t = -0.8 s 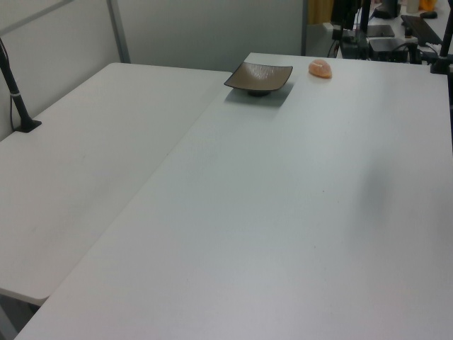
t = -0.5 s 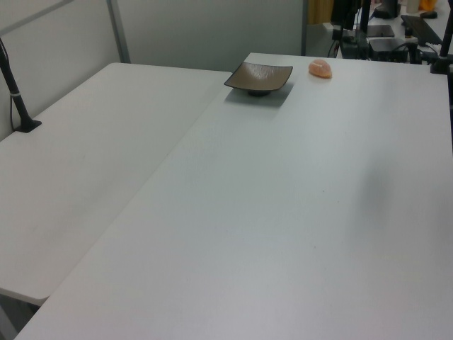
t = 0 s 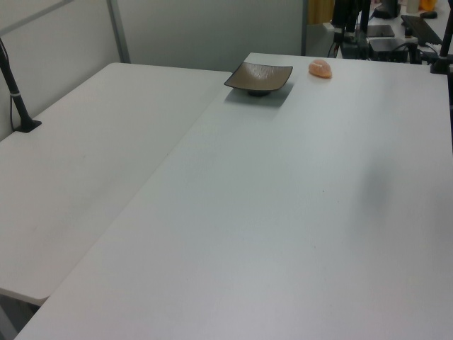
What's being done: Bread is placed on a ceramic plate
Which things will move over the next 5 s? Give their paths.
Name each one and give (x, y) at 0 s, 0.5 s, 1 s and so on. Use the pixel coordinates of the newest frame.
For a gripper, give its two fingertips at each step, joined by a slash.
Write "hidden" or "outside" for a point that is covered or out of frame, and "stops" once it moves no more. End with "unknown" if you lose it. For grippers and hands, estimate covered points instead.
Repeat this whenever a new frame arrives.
bread roll: (320, 69) (320, 69) (320, 69) (320, 69) (320, 69) (320, 69) (320, 69) (320, 69) (320, 69) (320, 68) (319, 54)
gripper: (349, 32)/(338, 42) (350, 28)/(336, 39) (337, 30)/(321, 41) (329, 36)/(312, 46) (329, 42)/(311, 51) (335, 50)/(317, 59) (331, 58)/(314, 67) (332, 63)/(315, 72) (335, 64)/(317, 72) (326, 69)/(319, 72) (325, 58)/(319, 60)

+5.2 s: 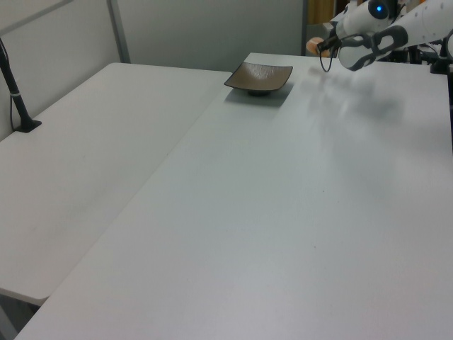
bread roll: (318, 47) (293, 47) (274, 60) (267, 69) (264, 81) stops
gripper: (323, 48)/(318, 51) (300, 48)/(295, 51) (280, 62)/(275, 65) (275, 65)/(265, 71) (278, 64)/(265, 72) (272, 50)/(257, 57) (287, 40)/(269, 48) (311, 46)/(294, 56) (335, 58)/(323, 70) (340, 57)/(329, 70) (340, 59)/(330, 71)

